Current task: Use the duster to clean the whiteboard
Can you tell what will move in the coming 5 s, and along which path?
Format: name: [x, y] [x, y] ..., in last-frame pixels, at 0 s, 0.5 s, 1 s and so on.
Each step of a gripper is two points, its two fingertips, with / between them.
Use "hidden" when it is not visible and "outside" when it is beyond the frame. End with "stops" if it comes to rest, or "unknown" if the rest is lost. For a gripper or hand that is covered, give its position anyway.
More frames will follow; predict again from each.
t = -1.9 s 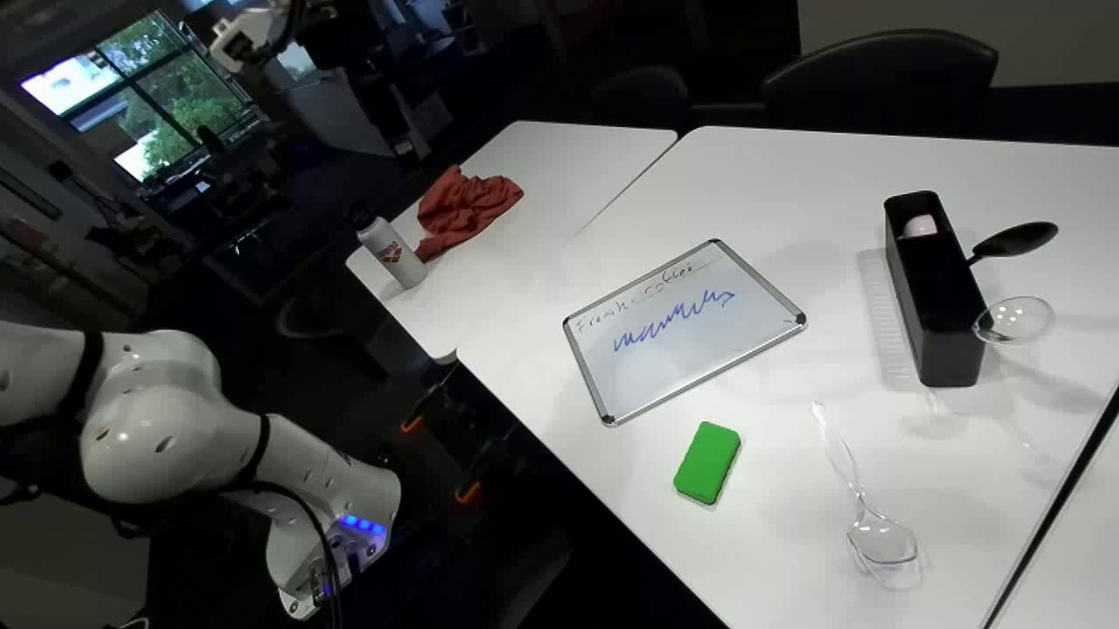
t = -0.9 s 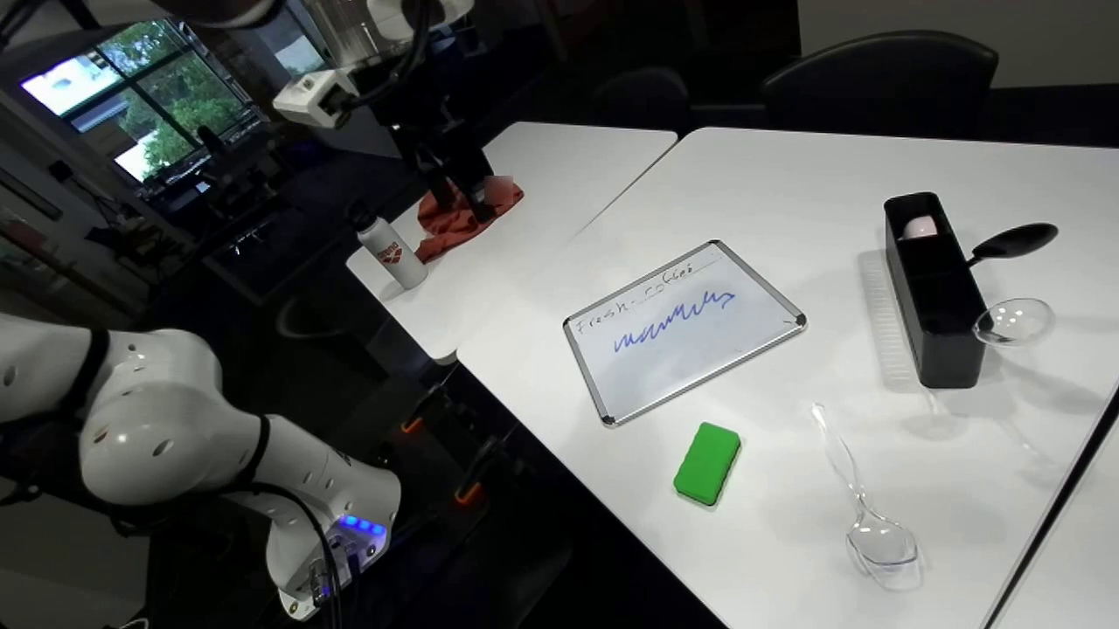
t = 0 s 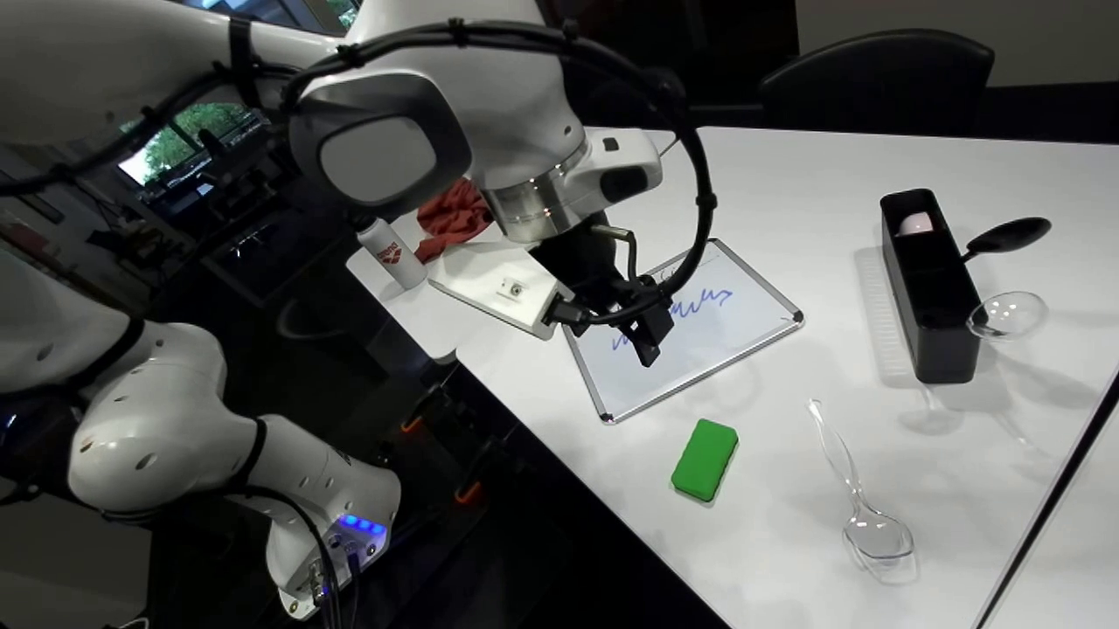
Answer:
green duster: [706, 463] [706, 463] [706, 463] [706, 463] [706, 463] [706, 463] [706, 463] [706, 463] [708, 454] [697, 384] [684, 304]
gripper: [652, 358]/[587, 333] [680, 357]/[617, 338] [696, 412]/[637, 389] [721, 460]/[657, 442] [733, 466]/[668, 453] [739, 458]/[676, 446] [740, 458]/[678, 445] [734, 464]/[679, 451] [728, 459]/[691, 451] [723, 347]/[686, 354] [699, 282]/[665, 298]

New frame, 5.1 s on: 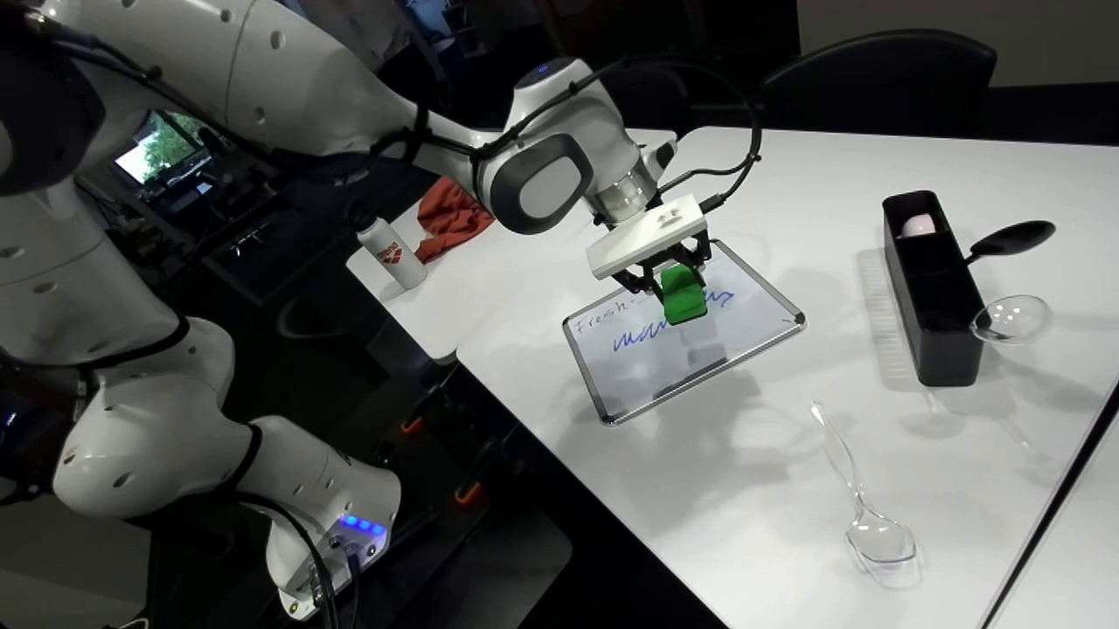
green duster: [682, 294] [697, 286] [711, 279] [726, 271] [726, 279] [726, 287] [723, 291] [714, 294] [703, 296] [684, 305] [656, 322]
gripper: [701, 283]/[667, 299] [710, 282]/[679, 301] [722, 270]/[698, 292] [736, 261]/[713, 282] [736, 268]/[713, 288] [737, 279]/[713, 298] [733, 285]/[707, 301] [725, 288]/[699, 302] [715, 289]/[690, 304] [695, 297]/[671, 312] [667, 316]/[642, 330]

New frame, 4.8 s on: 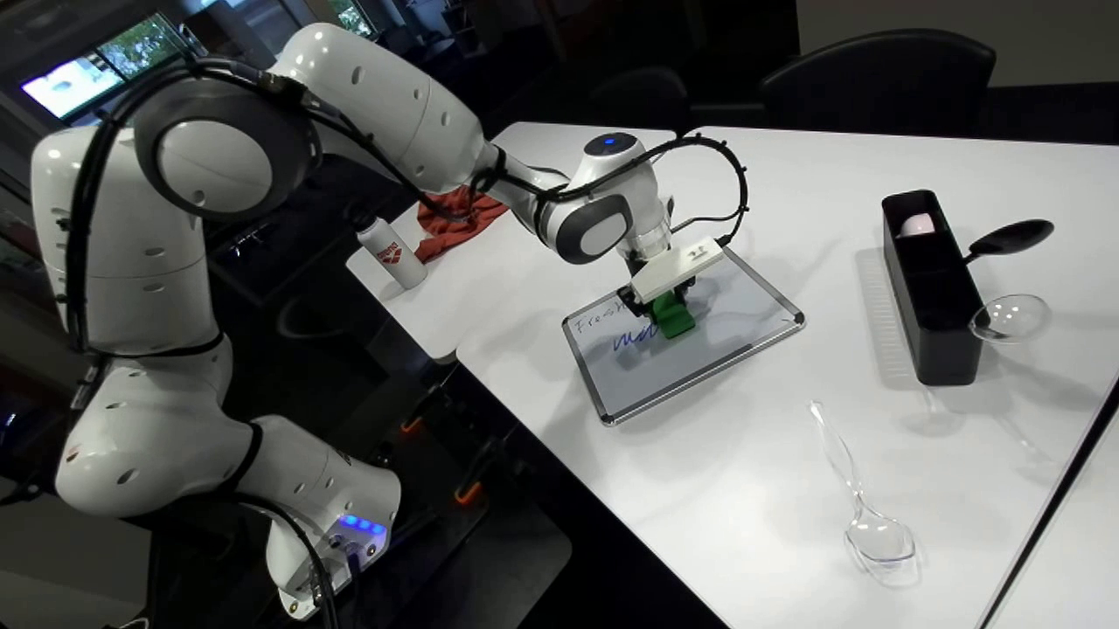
green duster: [670, 313] [635, 336] [624, 327] [615, 316] [624, 300] [680, 277] [709, 350] [712, 415] [719, 423] [725, 431] [731, 439]
gripper: [681, 306]/[656, 321] [646, 330]/[621, 344] [617, 348]/[592, 361] [616, 342]/[593, 359] [626, 270]/[607, 294] [700, 256]/[673, 282] [726, 336]/[693, 349] [734, 409]/[700, 410] [752, 430]/[708, 425] [737, 386]/[682, 389] [694, 321]/[641, 335]

